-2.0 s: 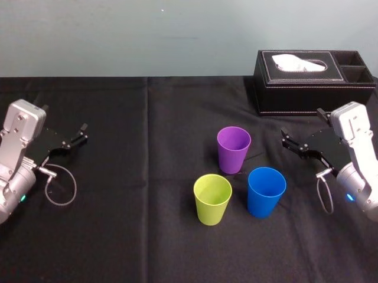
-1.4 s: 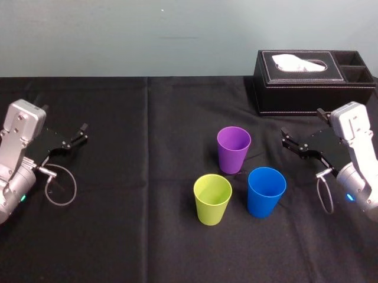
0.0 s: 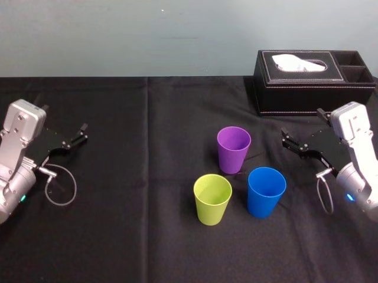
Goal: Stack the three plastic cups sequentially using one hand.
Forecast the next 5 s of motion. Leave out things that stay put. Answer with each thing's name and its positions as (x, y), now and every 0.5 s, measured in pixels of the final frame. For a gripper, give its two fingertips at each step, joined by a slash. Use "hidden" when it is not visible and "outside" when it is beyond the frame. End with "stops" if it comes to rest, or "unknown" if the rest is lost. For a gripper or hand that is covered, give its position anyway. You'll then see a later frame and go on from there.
robot's right gripper: (284, 127)/(317, 111) (284, 127)/(317, 111) (284, 127)/(317, 111) (287, 127)/(320, 112) (298, 145)/(330, 128) (295, 189)/(323, 164) (280, 208)/(305, 182) (268, 209)/(291, 183) (254, 200)/(277, 175) (242, 195)/(265, 170) (245, 192)/(262, 173)

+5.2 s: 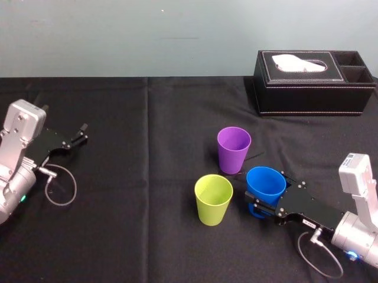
blue plastic cup: (265, 191) (268, 174) (271, 156) (265, 140) (245, 126) (236, 122) (236, 127) (234, 137) (234, 142) stops
robot's right gripper: (246, 192)/(262, 173) (246, 191)/(263, 173) (254, 158)/(276, 142) (240, 136)/(263, 121) (221, 121)/(244, 106) (215, 117)/(237, 102) (217, 127)/(238, 113) (216, 128)/(240, 113) (214, 130)/(243, 112) (219, 136)/(247, 115) (237, 188)/(257, 159)

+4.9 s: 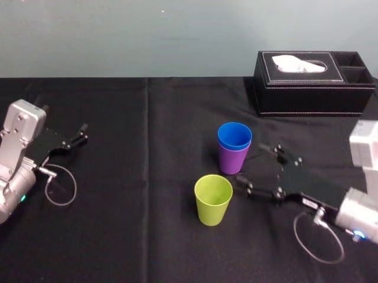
lime green plastic cup: (213, 199) (213, 199) (213, 199) (213, 199) (213, 199) (213, 198) (214, 197) (225, 182) (243, 153) (249, 124) (241, 114)
robot's right gripper: (236, 177)/(258, 149) (228, 213)/(246, 182) (216, 217)/(234, 187) (204, 211)/(221, 182) (198, 206)/(215, 177) (200, 202)/(213, 180) (200, 202)/(213, 180) (207, 189)/(223, 168) (230, 154)/(248, 136) (234, 118)/(254, 102) (225, 110)/(244, 95)

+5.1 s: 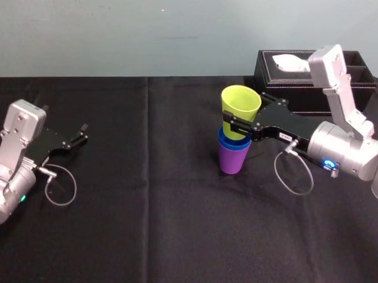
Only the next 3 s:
lime green plastic cup: (240, 111) (237, 116) (235, 124) (235, 135) (234, 141) stops
robot's right gripper: (224, 112)/(243, 96) (221, 116)/(239, 101) (220, 119)/(238, 104) (218, 122)/(242, 101) (222, 118)/(247, 98) (268, 111)/(298, 95) (290, 130)/(320, 117)

